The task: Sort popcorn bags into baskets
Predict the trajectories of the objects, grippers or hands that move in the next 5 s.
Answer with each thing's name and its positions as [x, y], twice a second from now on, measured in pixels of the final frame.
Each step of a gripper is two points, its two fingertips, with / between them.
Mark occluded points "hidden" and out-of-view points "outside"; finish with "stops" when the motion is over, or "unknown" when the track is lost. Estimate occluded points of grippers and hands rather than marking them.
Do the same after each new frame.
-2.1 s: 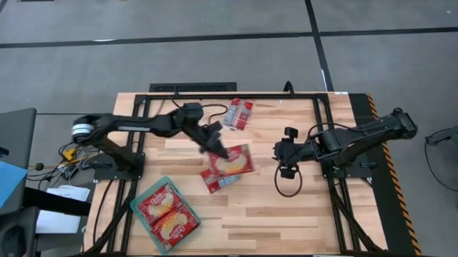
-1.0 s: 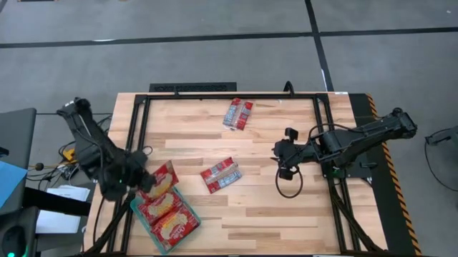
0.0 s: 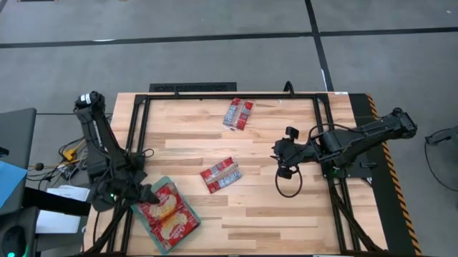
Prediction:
robot's left gripper: [160, 203]/[160, 203] [157, 204]/[157, 204] [157, 201]/[158, 201] [159, 198]/[160, 198] [154, 198]/[158, 198] [142, 196]/[153, 198] [150, 188]/[158, 185] [159, 164]/[164, 160] [160, 159]/[165, 156] stops
robot's right gripper: [270, 157]/[272, 149] [270, 157]/[272, 149] [270, 157]/[272, 149] [270, 157]/[272, 149] [270, 157]/[272, 149] [270, 157]/[272, 150] [261, 156]/[264, 148] [237, 170]/[234, 159] [230, 185]/[225, 175] [229, 181]/[225, 171] [230, 178]/[230, 177]

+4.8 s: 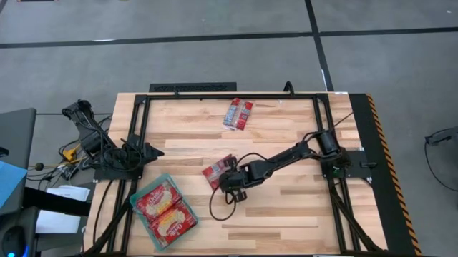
red popcorn bag: [221, 172] [218, 172] [210, 155] [202, 150] [200, 150] [200, 150] [200, 148] [191, 162] [176, 188] [160, 215] [163, 220]
robot's left gripper: [158, 157]/[164, 155] [160, 153]/[165, 153] [166, 146]/[169, 155] [176, 146]/[179, 161] [190, 143]/[192, 158] [196, 141]/[196, 156] [197, 144]/[197, 147] [192, 144]/[192, 144] [172, 185]/[172, 185] [157, 209]/[157, 210] [165, 215]/[166, 215]
robot's right gripper: [231, 178]/[229, 173] [224, 179]/[223, 179] [216, 162]/[216, 162] [211, 153]/[211, 153] [210, 157]/[210, 157] [211, 160]/[210, 160] [210, 158]/[210, 155] [227, 145]/[224, 137] [248, 141]/[246, 132] [244, 153]/[242, 144] [244, 153]/[242, 145]

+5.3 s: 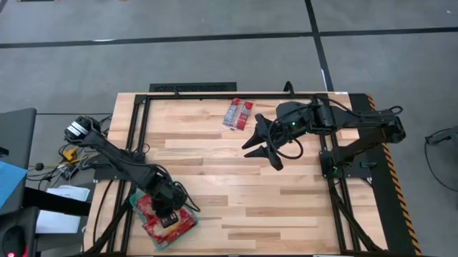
red popcorn bag: [238, 114] [238, 114] [238, 114] [237, 115] [235, 116] [230, 121] [231, 128] [225, 135] [219, 140] [214, 145] [213, 148]
robot's left gripper: [166, 217]/[166, 217] [170, 215]/[172, 219] [173, 196]/[178, 204] [182, 158]/[189, 163] [185, 153]/[192, 160] [185, 151]/[193, 157] [187, 146]/[196, 150] [203, 145]/[209, 144] [207, 135]/[209, 133] [209, 139]/[210, 138] [211, 142]/[211, 142]
robot's right gripper: [245, 157]/[242, 149] [247, 157]/[245, 147] [243, 132]/[246, 122] [241, 118]/[248, 113] [239, 121]/[247, 118] [238, 129]/[239, 128] [238, 133]/[238, 133] [234, 137]/[234, 137] [228, 144]/[228, 144] [225, 147]/[225, 146] [230, 152]/[230, 150]

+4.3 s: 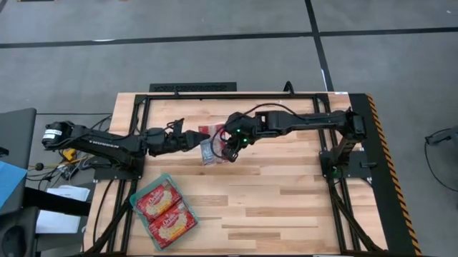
red popcorn bag: [214, 144] [213, 147] [212, 149] [216, 152] [221, 154] [226, 155] [237, 152] [241, 154] [239, 161] [240, 163] [241, 166]
robot's left gripper: [207, 137]/[210, 136] [209, 139]/[210, 139] [209, 149]/[209, 149] [207, 140]/[207, 141] [209, 147]/[209, 147] [220, 153]/[220, 155] [217, 145]/[218, 155] [220, 132]/[222, 131] [232, 152]/[236, 149] [243, 157]/[244, 155] [242, 157]/[242, 156]
robot's right gripper: [225, 147]/[225, 146] [225, 149]/[225, 148] [245, 150]/[245, 150] [239, 170]/[237, 157] [229, 165]/[228, 149] [229, 163]/[229, 161] [236, 154]/[236, 152] [249, 148]/[250, 147] [244, 156]/[244, 155] [245, 158]/[245, 157] [252, 164]/[252, 162]

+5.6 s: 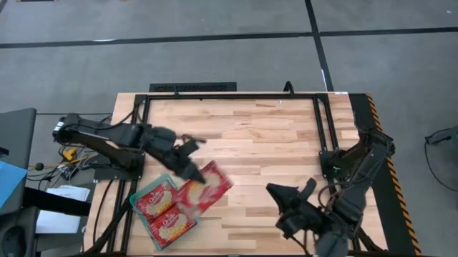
red popcorn bag: [203, 188] [185, 193] [166, 197] [156, 200] stops
robot's left gripper: [209, 181]/[209, 181] [157, 183]/[157, 184] [155, 188]/[156, 188] [157, 194]/[158, 194] [155, 192]/[158, 195] [158, 184]/[160, 185] [154, 137]/[150, 141] [151, 140]/[145, 147] [157, 155]/[149, 163] [159, 145]/[154, 154] [143, 178]/[130, 189]
robot's right gripper: [267, 184]/[269, 182] [269, 185]/[271, 182] [266, 181]/[269, 178] [267, 181]/[269, 178] [266, 182]/[269, 177] [274, 166]/[279, 158] [302, 137]/[305, 129] [314, 129]/[316, 123] [322, 168]/[319, 162] [344, 164]/[338, 156] [339, 158]/[334, 151]

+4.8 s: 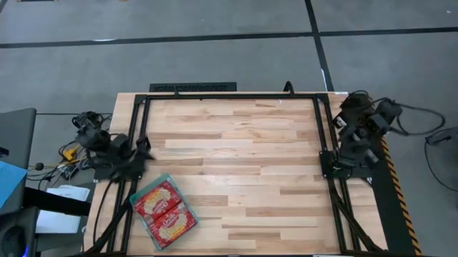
robot's left gripper: [158, 157]/[151, 168] [156, 185]/[146, 195] [155, 182]/[144, 193] [154, 178]/[144, 189] [166, 175]/[158, 186] [169, 178]/[161, 189] [175, 176]/[170, 186] stops
robot's right gripper: [345, 149]/[340, 142] [322, 164]/[317, 158] [309, 178]/[304, 174] [301, 174]/[297, 169] [293, 165]/[290, 160] stops

